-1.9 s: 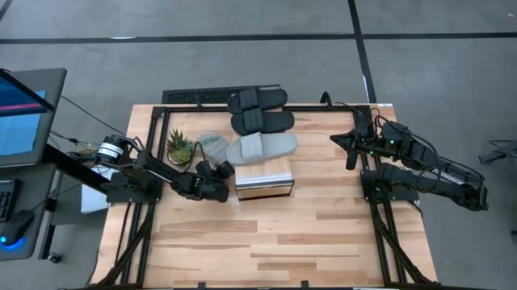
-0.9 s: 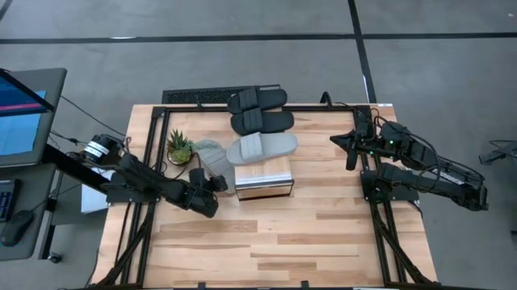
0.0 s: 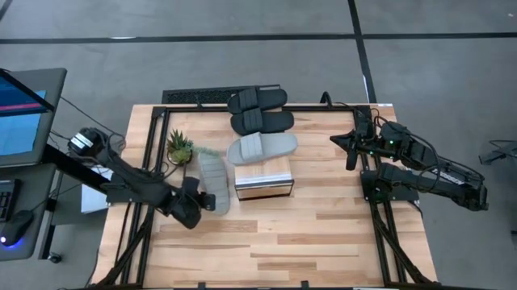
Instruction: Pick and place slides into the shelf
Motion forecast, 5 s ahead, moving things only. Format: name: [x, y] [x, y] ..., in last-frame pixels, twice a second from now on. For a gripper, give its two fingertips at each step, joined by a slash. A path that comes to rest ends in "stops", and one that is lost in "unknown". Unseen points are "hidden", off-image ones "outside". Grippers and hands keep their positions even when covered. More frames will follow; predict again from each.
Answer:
light gray slide: [214, 184] [212, 194] [216, 199] [205, 175] [194, 150] [186, 132] [193, 147] [219, 165] [246, 159] [249, 147] [251, 135]
robot's left gripper: [211, 198]/[212, 198] [206, 210]/[207, 210] [207, 215]/[208, 216] [195, 205]/[195, 206] [195, 165]/[196, 166] [187, 148]/[188, 150] [191, 177]/[192, 178] [222, 193]/[223, 195] [236, 169]/[235, 171] [242, 154]/[241, 156] [257, 152]/[255, 154]
robot's right gripper: [330, 138]/[330, 138] [330, 139]/[330, 139] [330, 139]/[330, 139] [330, 135]/[330, 135] [334, 123]/[334, 123] [335, 123]/[335, 123] [335, 123]/[335, 123] [335, 122]/[335, 122] [333, 127]/[333, 127] [322, 137]/[322, 137] [306, 131]/[307, 128]

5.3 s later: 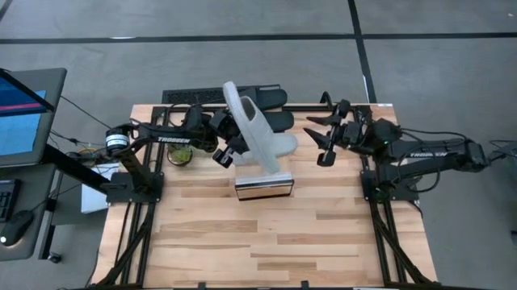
light gray slide: [252, 128] [253, 126] [254, 126] [253, 127] [253, 128] [252, 129] [257, 140] [262, 153] [268, 166] [268, 177] [265, 175]
robot's left gripper: [258, 147]/[257, 149] [259, 146]/[258, 147] [259, 146]/[258, 147] [259, 146]/[257, 148] [262, 145]/[258, 149] [271, 142]/[260, 151] [263, 137]/[250, 145] [214, 111]/[200, 125] [191, 117]/[175, 131] [199, 116]/[183, 129] [205, 112]/[190, 125]
robot's right gripper: [305, 127]/[307, 118] [286, 136]/[290, 120] [271, 135]/[275, 121] [260, 127]/[261, 125] [263, 122]/[263, 122] [262, 125]/[263, 125] [279, 124]/[279, 124] [289, 128]/[289, 128] [273, 160]/[273, 160] [270, 176]/[270, 176] [264, 175]/[264, 175]

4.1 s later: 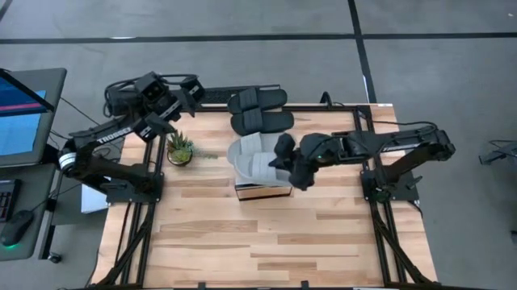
light gray slide: [269, 168] [268, 179] [265, 174] [261, 167] stops
robot's left gripper: [192, 116]/[176, 130] [200, 115]/[184, 128] [205, 112]/[190, 125] [207, 112]/[191, 125] [209, 112]/[193, 125] [208, 112]/[193, 125] [210, 114]/[194, 126] stops
robot's right gripper: [271, 164]/[271, 164] [270, 176]/[270, 176] [262, 173]/[262, 173] [257, 164]/[257, 164] [258, 158]/[258, 158] [257, 158]/[257, 158] [256, 162]/[254, 161] [256, 163]/[253, 161] [255, 163]/[252, 160] [258, 162]/[252, 155] [262, 158]/[255, 150]

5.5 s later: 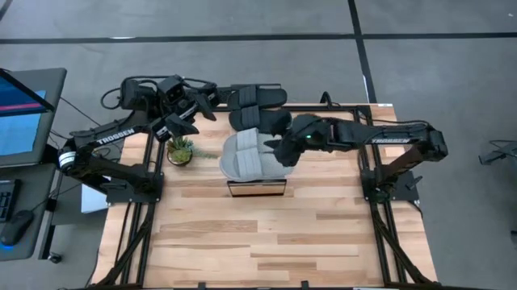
robot's left gripper: [214, 120]/[198, 131] [225, 122]/[216, 133] [189, 114]/[186, 129] [183, 129]/[182, 141] [186, 136]/[183, 147] [189, 136]/[186, 146] stops
robot's right gripper: [264, 143]/[259, 132] [293, 116]/[296, 104] [321, 123]/[323, 115] [321, 135]/[322, 129] [304, 132]/[304, 132] [299, 127]/[299, 127] [291, 127]/[291, 127] [287, 129]/[287, 129] [289, 125]/[289, 125] [287, 129]/[287, 129] [287, 124]/[287, 124]

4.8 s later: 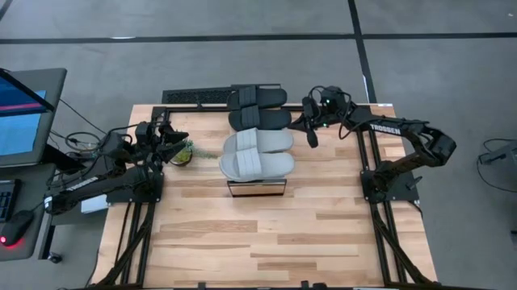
robot's left gripper: [189, 135]/[186, 144] [190, 135]/[187, 145] [190, 136]/[187, 145] [191, 137]/[188, 146] [197, 147]/[196, 155] [198, 154]/[198, 161] [198, 153]/[198, 160] [198, 153]/[198, 160] [198, 154]/[198, 160] [202, 161]/[203, 169] [218, 162]/[219, 167]
robot's right gripper: [287, 127]/[287, 127] [280, 121]/[280, 121] [280, 115]/[280, 115] [292, 137]/[292, 137] [296, 146]/[296, 146] [295, 151]/[295, 151] [290, 152]/[290, 152] [287, 145]/[287, 145] [292, 143]/[292, 143] [303, 127]/[303, 127] [318, 113]/[318, 113]

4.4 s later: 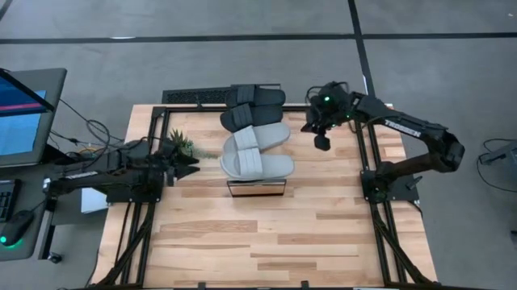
robot's left gripper: [200, 163]/[200, 170] [215, 161]/[217, 168] [222, 164]/[222, 166] [227, 164]/[227, 164] [226, 155]/[226, 155] [225, 150]/[225, 150] [225, 148]/[225, 148] [228, 157]/[228, 157] [213, 151]/[213, 151] [205, 170]/[205, 170] [213, 167]/[213, 167]
robot's right gripper: [300, 131]/[300, 131] [316, 113]/[316, 113] [320, 114]/[320, 114] [320, 114]/[320, 114] [320, 114]/[320, 114] [321, 115]/[321, 115] [320, 116]/[320, 116] [319, 117]/[319, 117] [319, 118]/[319, 118] [305, 144]/[305, 144] [279, 167]/[279, 167]

